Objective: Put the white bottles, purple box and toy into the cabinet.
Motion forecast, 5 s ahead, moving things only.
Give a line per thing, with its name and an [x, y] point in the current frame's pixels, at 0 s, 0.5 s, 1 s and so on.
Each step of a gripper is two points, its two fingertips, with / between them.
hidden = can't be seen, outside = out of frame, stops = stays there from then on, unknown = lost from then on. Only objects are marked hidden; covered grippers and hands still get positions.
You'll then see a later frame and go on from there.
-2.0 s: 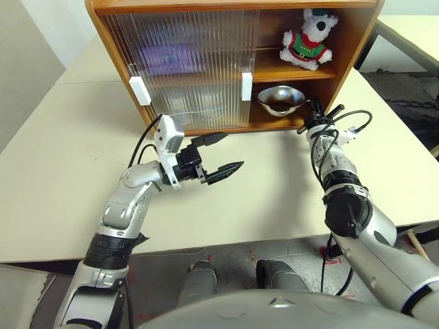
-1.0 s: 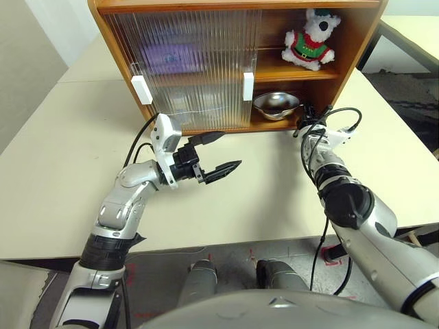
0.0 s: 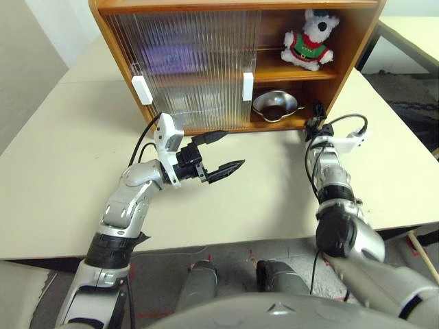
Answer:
right gripper: [309, 121]/[317, 100] [268, 138]/[284, 138] [262, 139]/[277, 137] [262, 129]/[275, 128] [262, 119]/[274, 119] [265, 117]/[277, 115] [269, 114]/[281, 112] [271, 112]/[283, 109] [270, 116]/[281, 114] [266, 119]/[274, 118] [245, 107]/[251, 107]

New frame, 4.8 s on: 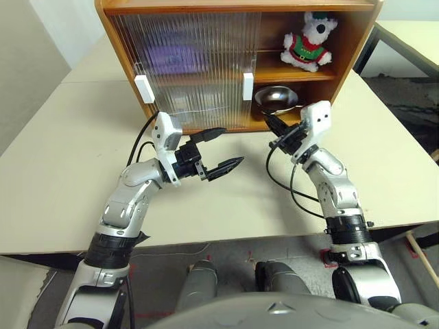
ribbed glass sliding door: [199, 69] [199, 69] [199, 69] [204, 68] [215, 67] [231, 67] [253, 66] [278, 66] [294, 66] stops
left gripper: [227, 129]/[244, 157] [223, 129]/[240, 156] [219, 129]/[236, 156] [218, 129]/[235, 156] [219, 128]/[237, 155] [221, 128]/[238, 155] [222, 129]/[239, 156] [222, 129]/[240, 156] [222, 130]/[240, 156] [222, 130]/[240, 156] [215, 128]/[233, 154]
right gripper: [262, 112]/[269, 113] [219, 99]/[224, 98] [226, 90]/[230, 88] [235, 87]/[239, 86] [247, 88]/[251, 86] [260, 87]/[264, 85] [280, 85]/[284, 83] [304, 84]/[308, 83] [320, 84]/[324, 83] [320, 91]/[326, 90] [327, 120]/[346, 118]

